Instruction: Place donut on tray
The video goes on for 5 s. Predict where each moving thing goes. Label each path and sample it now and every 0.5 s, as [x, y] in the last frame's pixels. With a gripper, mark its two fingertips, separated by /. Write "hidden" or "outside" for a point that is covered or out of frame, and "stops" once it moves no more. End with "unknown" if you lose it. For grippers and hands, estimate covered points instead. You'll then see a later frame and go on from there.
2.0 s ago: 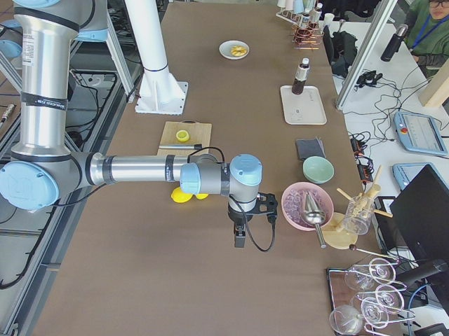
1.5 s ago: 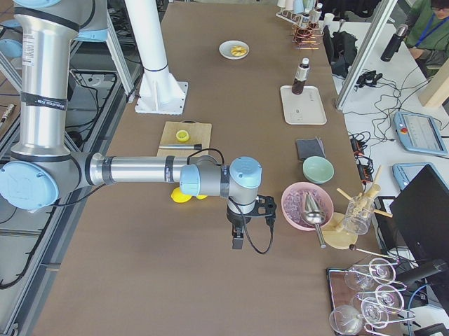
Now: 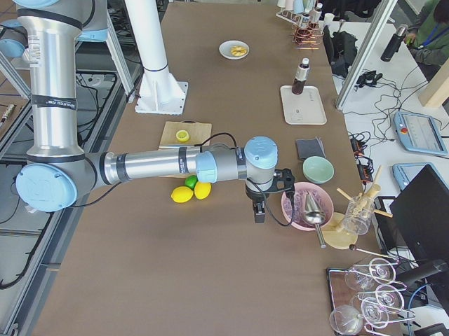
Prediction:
white plate: [234, 50] [234, 50] [234, 50] [234, 50] [234, 50] [234, 50] [236, 50] [238, 51] [236, 62] [235, 75] [233, 87]
yellow donut: [239, 51] [239, 51] [239, 51] [239, 51] [239, 51] [239, 51] [240, 52] [242, 52] [242, 63] [241, 76] [240, 86]
robot's left gripper: outside/[258, 1] [256, 20]/[253, 24] [251, 27]/[248, 32] [247, 30]/[244, 34] [243, 36]/[240, 39] [239, 42]/[237, 44] [237, 43]/[237, 43] [239, 44]/[239, 44] [250, 50]/[250, 50] [246, 62]/[246, 62] [232, 80]/[232, 80]
robot's right gripper: [255, 196]/[257, 219] [263, 199]/[265, 222] [261, 188]/[262, 210] [259, 164]/[259, 184] [258, 152]/[257, 170] [257, 150]/[257, 169] [257, 149]/[257, 168] [258, 142]/[258, 160] [257, 130]/[258, 148] [255, 126]/[255, 144] [252, 119]/[252, 137]

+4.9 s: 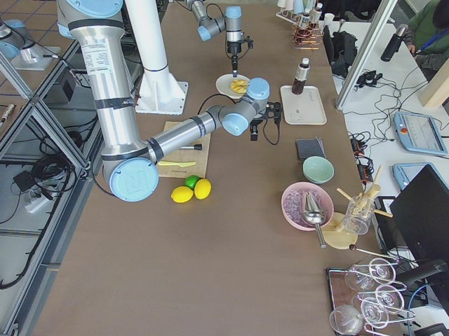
white plate: [234, 85] [229, 94] [230, 101] [234, 106] [236, 109] [235, 110] [235, 109] [236, 108] [241, 106] [256, 104] [270, 102]
yellow donut: [240, 86] hidden hidden [243, 108] [243, 109] [242, 109] [242, 109] [243, 107] [248, 106] [262, 104] [277, 102]
robot's left gripper: [235, 77]/[235, 77] [227, 87]/[227, 87] [230, 91]/[230, 91] [233, 94]/[233, 94] [234, 94]/[234, 94] [234, 94]/[234, 94] [234, 93]/[234, 93] [234, 91]/[234, 92] [234, 88]/[234, 89] [233, 81]/[234, 84] [234, 65]/[235, 68]
robot's right gripper: [253, 121]/[253, 139] [248, 110]/[247, 127] [239, 106]/[238, 120] [236, 109]/[234, 119] [234, 114]/[233, 123] [233, 119]/[232, 125] [234, 120]/[234, 120] [234, 118]/[234, 119] [236, 118]/[236, 118] [242, 116]/[241, 116] [260, 114]/[260, 114]

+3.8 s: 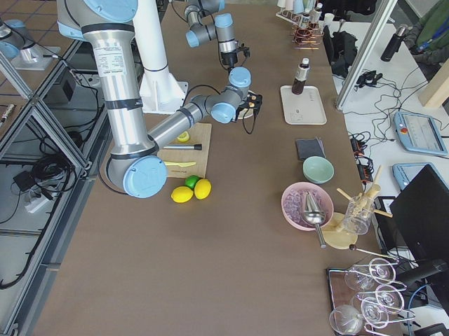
white plate: [236, 107] [251, 105] [266, 103] [281, 101] [300, 98] [301, 100] [301, 101] [302, 103] [302, 106] stops
yellow donut: [243, 106] [258, 104] [272, 103] [287, 101] [306, 99] [306, 101] [307, 103] [307, 105] [307, 107] stops
robot's left gripper: [234, 89]/[234, 89] [233, 84]/[234, 87] [233, 69]/[234, 73] [240, 55]/[240, 59] [247, 43]/[246, 48] [250, 36]/[249, 41] [259, 13]/[257, 17] outside/[261, 1] outside outside outside
robot's right gripper: [236, 118]/[235, 118] [239, 117]/[239, 117] [253, 115]/[253, 115] [275, 110]/[275, 110] [292, 109]/[292, 110] [299, 110]/[299, 110] [297, 111]/[296, 112] [296, 114]/[295, 114] [299, 111]/[296, 116] [310, 114]/[308, 128] [311, 148]/[314, 166]

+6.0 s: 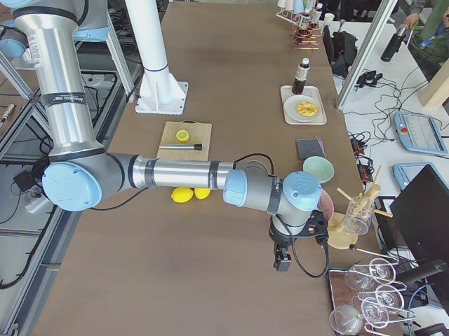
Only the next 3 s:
robot's right gripper: [273, 237]/[277, 265] [266, 244]/[269, 272] [263, 247]/[265, 275] [262, 247]/[265, 276] [260, 248]/[263, 277] stops

